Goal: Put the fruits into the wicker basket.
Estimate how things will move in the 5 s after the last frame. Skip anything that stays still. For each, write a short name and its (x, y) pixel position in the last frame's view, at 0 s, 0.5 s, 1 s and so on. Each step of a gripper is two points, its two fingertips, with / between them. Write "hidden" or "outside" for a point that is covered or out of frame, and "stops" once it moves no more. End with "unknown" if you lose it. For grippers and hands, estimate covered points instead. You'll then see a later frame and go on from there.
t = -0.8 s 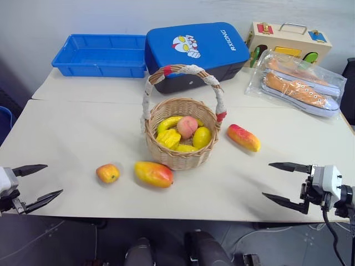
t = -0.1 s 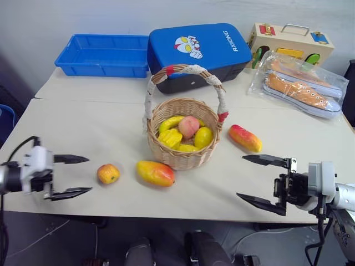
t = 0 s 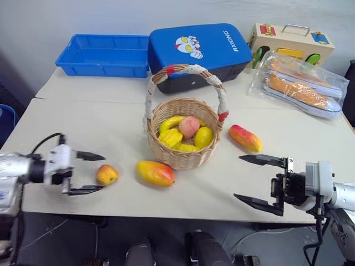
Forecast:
small orange-yellow apple: (108, 173) (108, 169) (151, 144) (176, 140) (173, 148) (173, 148) (173, 148) (173, 148) (172, 148) (169, 149) (165, 149)
plump yellow-red mango: (154, 173) (154, 173) (154, 173) (153, 174) (151, 174) (151, 174) (150, 182) (167, 149) (176, 129) (173, 131) (168, 130)
wicker basket with handle: (183, 125) (183, 125) (183, 125) (181, 125) (179, 125) (179, 125) (179, 125) (179, 125) (179, 125) (177, 125) (173, 126)
left gripper: (106, 158)/(106, 187) (119, 160)/(118, 180) (163, 133)/(167, 152) (159, 119)/(166, 146) (139, 136)/(142, 165) (145, 159)/(141, 187) (155, 172)/(152, 195) (165, 132)/(172, 155) (147, 113)/(158, 138) (106, 126)/(112, 152) (103, 132)/(108, 158)
right gripper: (239, 157)/(234, 194) (244, 155)/(235, 190) (258, 145)/(242, 174) (265, 147)/(248, 176) (253, 147)/(239, 179) (238, 135)/(226, 168) (241, 141)/(228, 171) (259, 144)/(242, 170) (293, 163)/(271, 183) (296, 160)/(278, 177) (243, 119)/(231, 136)

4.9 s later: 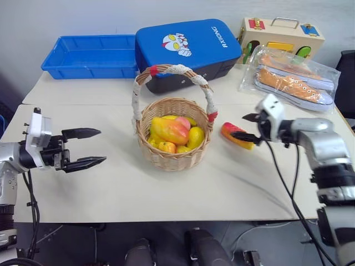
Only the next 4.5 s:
small orange-yellow apple: (166, 149) (162, 148) (161, 148) (162, 148) (164, 149) (165, 149) (168, 149) (193, 154) hidden hidden
plump yellow-red mango: (169, 130) (165, 130) (162, 129) (162, 129) (163, 130) (164, 130) (167, 130) (195, 136) (251, 118) (288, 104)
slender red-yellow mango: (236, 136) (247, 141) (231, 136) (172, 116) (182, 116) (185, 116) (189, 117) (221, 129) (267, 125) (296, 119)
wicker basket with handle: (174, 126) (169, 125) (166, 124) (164, 123) (165, 124) (166, 124) (171, 125) (203, 131) (258, 121) (294, 112)
left gripper: (101, 132)/(107, 158) (109, 132)/(113, 160) (113, 131)/(118, 159) (112, 129)/(119, 155) (109, 127)/(115, 153) (105, 126)/(110, 151) (112, 129)/(117, 155) (123, 126)/(128, 154) (137, 121)/(140, 148) (145, 117)/(146, 145)
right gripper: (242, 117)/(230, 134) (245, 126)/(235, 143) (223, 122)/(212, 141) (164, 99)/(148, 123) (196, 96)/(184, 122) (240, 97)/(232, 124) (197, 105)/(196, 119) (227, 118)/(226, 125) (283, 116)/(280, 120) (318, 112)/(313, 115)

